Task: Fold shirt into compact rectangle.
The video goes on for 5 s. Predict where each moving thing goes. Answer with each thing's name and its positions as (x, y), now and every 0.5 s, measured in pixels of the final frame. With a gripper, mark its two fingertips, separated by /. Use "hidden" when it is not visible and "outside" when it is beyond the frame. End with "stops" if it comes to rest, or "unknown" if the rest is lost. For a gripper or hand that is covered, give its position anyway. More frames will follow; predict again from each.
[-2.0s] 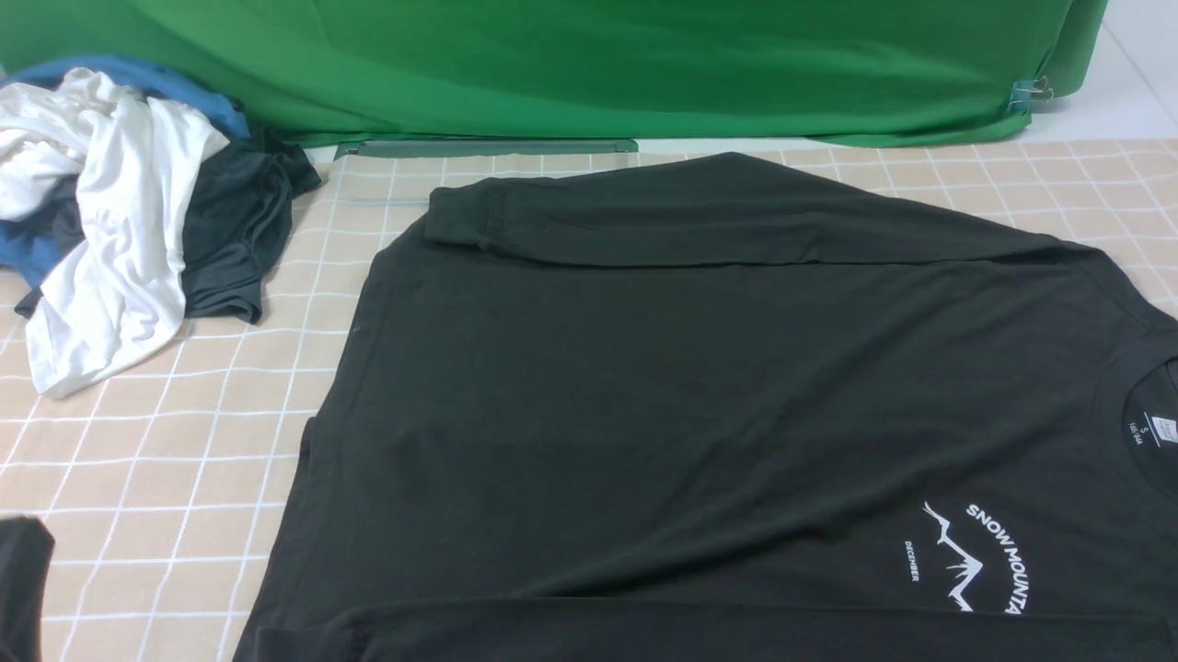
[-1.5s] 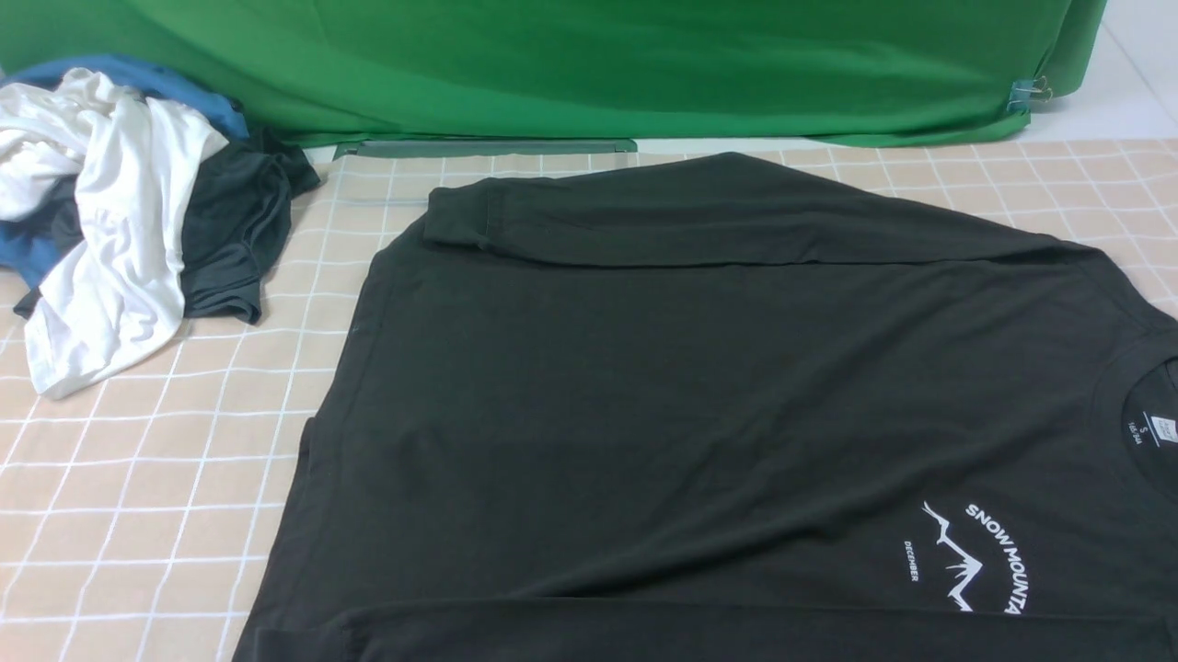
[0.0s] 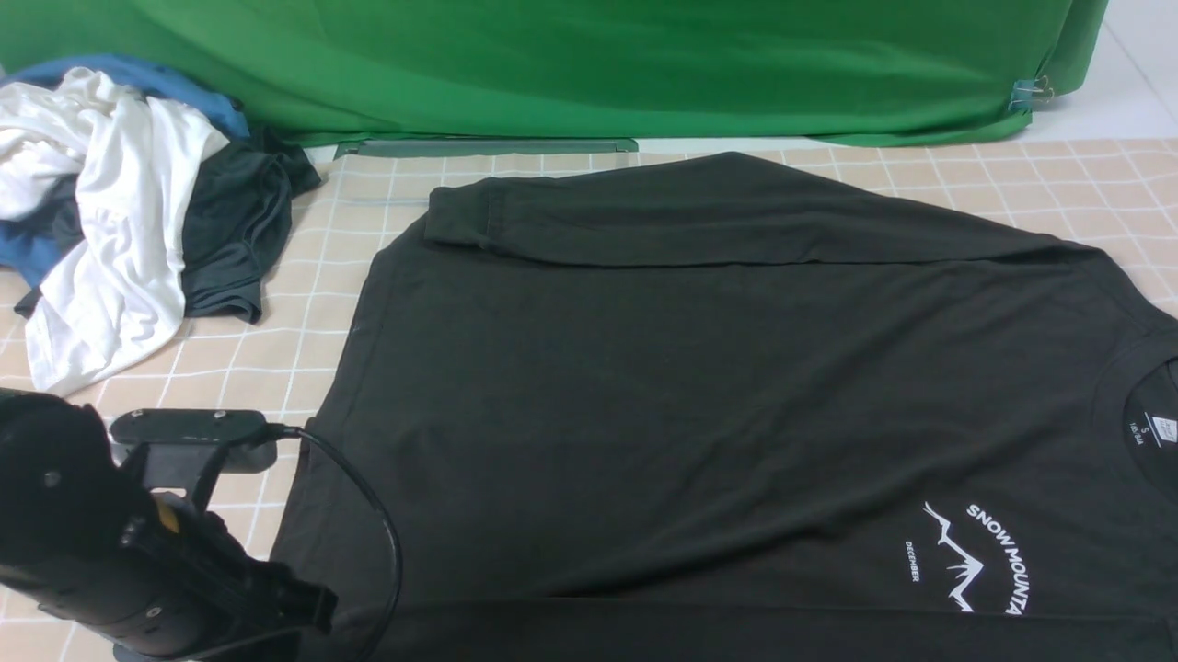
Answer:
robot's left gripper: (238, 647)/(283, 651) (255, 652)/(305, 657) (284, 584)/(290, 585) (310, 362)/(315, 363) (345, 276)/(351, 277) (359, 250)/(364, 251) (330, 236)/(369, 246) (610, 502)/(612, 503) (781, 625)/(855, 656) (810, 609)/(872, 632) (851, 643)/outside
robot's right gripper: outside outside outside outside outside outside (1156, 514)/outside (1145, 550)/outside (1149, 538)/outside (1146, 515)/outside (1146, 514)/outside

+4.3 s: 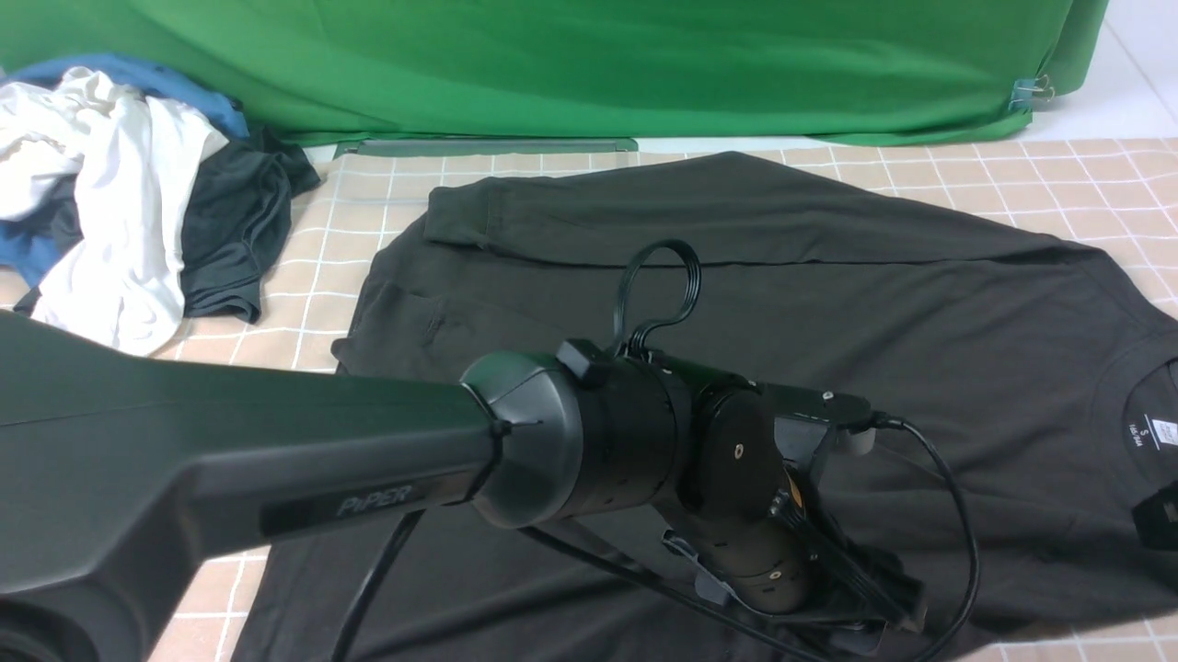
robot's left gripper: (802, 621)/(886, 650) (855, 640)/(868, 648) (844, 605)/outside (826, 616)/(859, 655) (860, 623)/(863, 626) outside (884, 576)/(924, 611) (439, 188)/(444, 188) (411, 240)/(460, 229) (454, 229)/(462, 228) (451, 188)/(455, 188)
robot's right gripper: (1147, 524)/outside (1146, 514)/outside (1146, 514)/outside (1146, 514)/outside (1147, 524)/outside (1147, 527)/outside (1147, 522)/outside (1146, 516)/outside (1143, 494)/outside (1142, 467)/outside (1142, 463)/outside

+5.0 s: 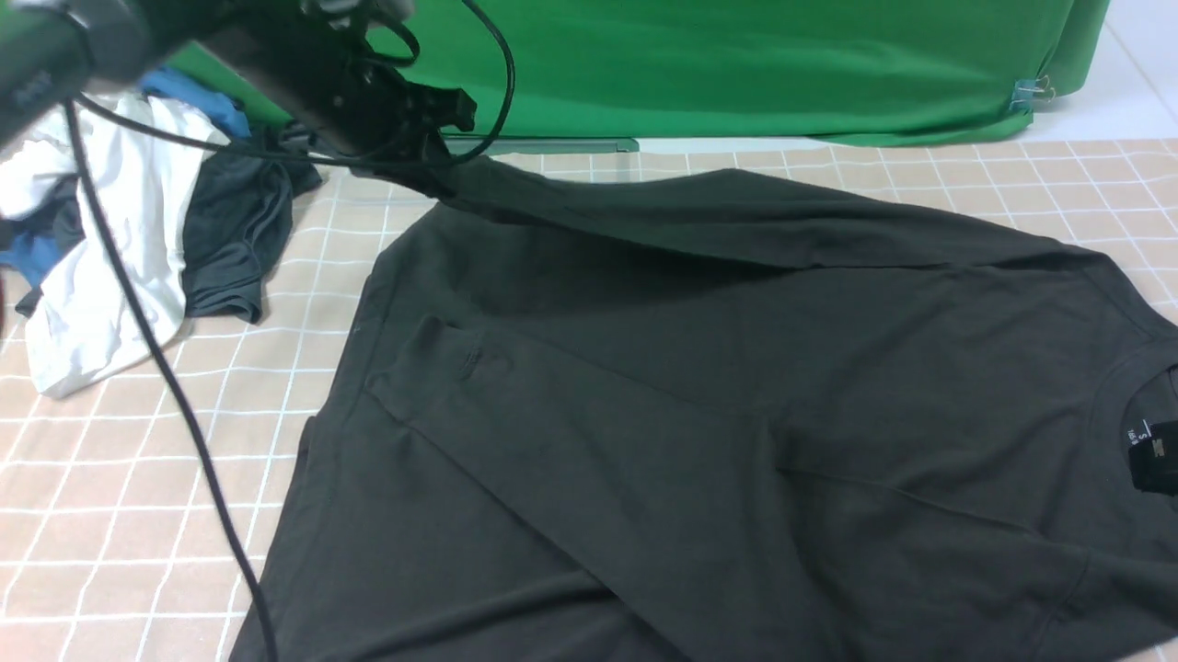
dark gray long-sleeve shirt: (718, 432) (710, 449) (703, 460) stops
robot's left gripper: (451, 188)/(455, 188) (397, 317)/(402, 316) (371, 463)/(377, 463) (289, 305)/(365, 306) (357, 185)/(413, 184) (421, 247)/(444, 249) (496, 255)/(498, 256) (604, 285)/(650, 304) (549, 265)/(606, 276) (560, 307)/(606, 332) (521, 225)/(524, 227)
robot's right gripper: (1142, 463)/outside (1142, 461)/outside (1142, 458)/outside outside outside outside stops

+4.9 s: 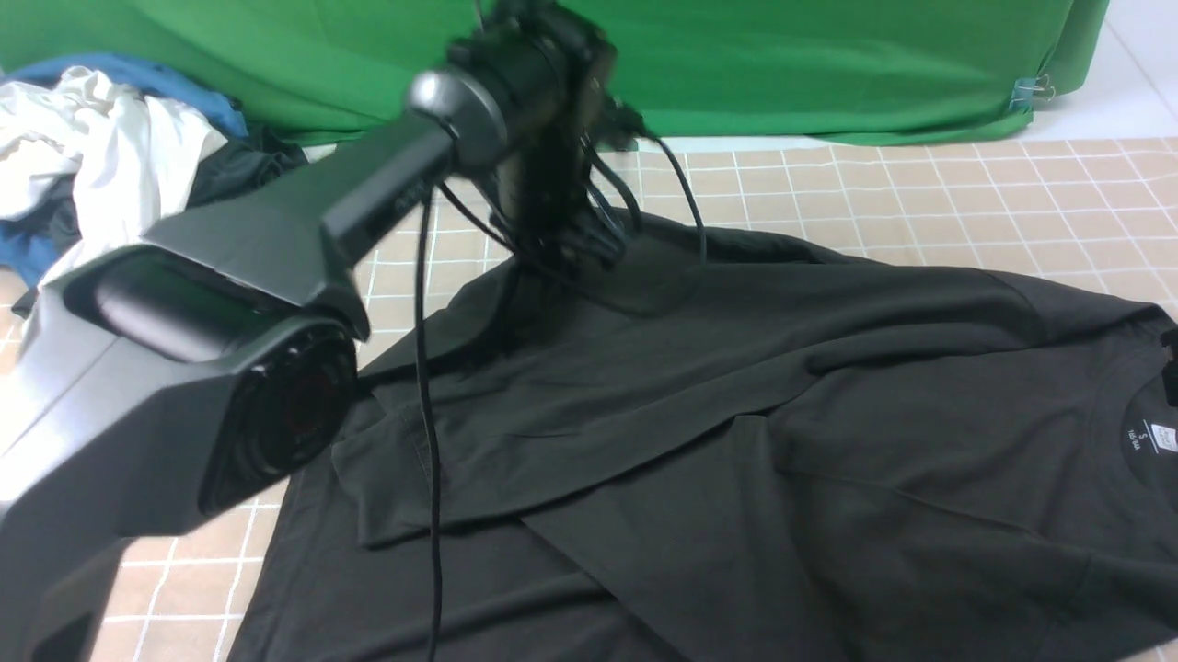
dark gray long-sleeve shirt: (714, 465) (696, 451) (653, 427) (653, 427) (652, 416) (650, 406) (651, 411) stops
robot's left gripper: (541, 261)/(544, 263) (397, 155)/(400, 157) (330, 140)/(334, 141) (338, 141)/(342, 142) (341, 142)/(345, 143) (329, 137)/(333, 138) (316, 140)/(335, 146) (297, 99)/(305, 100) (267, 473)/(270, 473) (252, 606)/(255, 606) (257, 598)/(260, 598)
robot's right gripper: (1175, 382)/outside (1167, 316)/outside (1036, 221)/(1117, 231) (965, 278)/(1033, 298) (969, 244)/(1003, 257) (1029, 221)/(1035, 223) (1027, 204)/(1070, 215) (1143, 172)/(1150, 173) (1035, 376)/(1085, 369) (973, 491)/(1035, 454) (1045, 534)/(1053, 528)

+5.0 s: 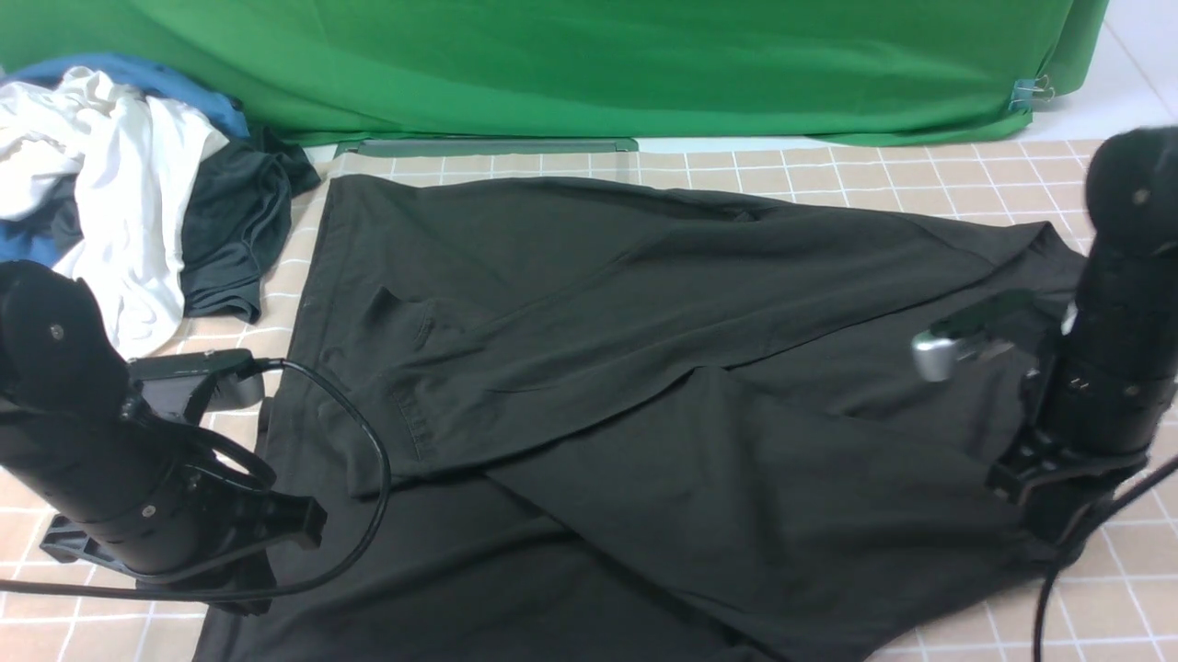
dark gray long-sleeve shirt: (655, 417) (675, 428) (675, 428) (675, 430) (675, 431) (675, 432) (675, 430) (680, 420) (691, 400) (703, 379) (708, 355)
robot's left gripper: (257, 598)/(260, 598) (259, 611)/(262, 611) (218, 643)/(256, 645) outside outside outside outside outside outside (196, 566)/(202, 565) (266, 272)/(272, 271)
robot's right gripper: (1045, 534)/(1053, 528) (1128, 542)/(1140, 536) (1119, 507)/outside (1152, 510)/outside (1104, 570)/outside (959, 643)/(1039, 629) (943, 629)/(1027, 622) (956, 586)/(1038, 574) (952, 610)/(995, 593) (984, 582)/(992, 579) (1008, 345)/(1016, 343)

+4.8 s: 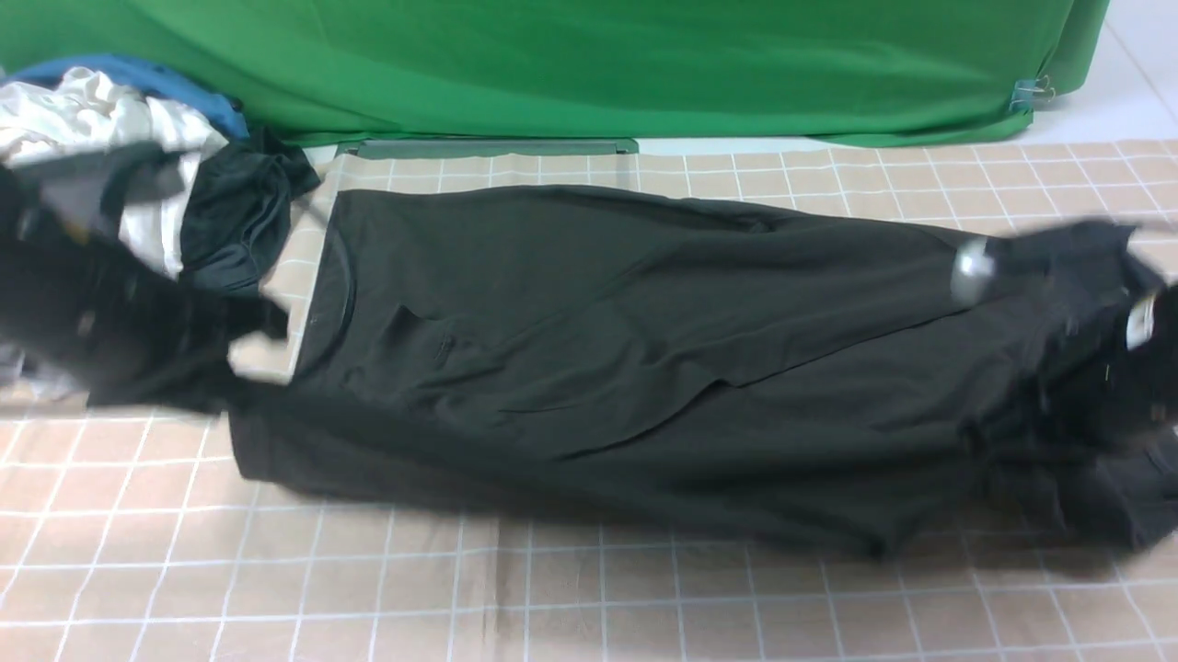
dark gray long-sleeve shirt: (709, 364) (707, 341) (705, 318) (703, 299) (699, 296) (699, 296) (702, 289) stops
robot's left gripper: (222, 408)/(228, 407) (335, 154)/(340, 153) (346, 180)/(351, 179) (342, 179)/(346, 178) (339, 179)/(343, 178) (327, 177)/(332, 176) (327, 177)/(332, 177) (328, 179)/(332, 179) (324, 133)/(342, 132) (279, 150)/(286, 150) (307, 366)/(330, 364)
robot's right gripper: (1005, 459)/(1012, 457) (955, 249)/(962, 248) (901, 210)/(929, 203) (797, 264)/(801, 263) (897, 198)/(901, 197) (1024, 282)/(1083, 271) (980, 283)/(1007, 279) (1026, 204)/(1039, 202) (1016, 184)/(1052, 178) (1122, 122)/(1127, 121) (1079, 206)/(1083, 205)

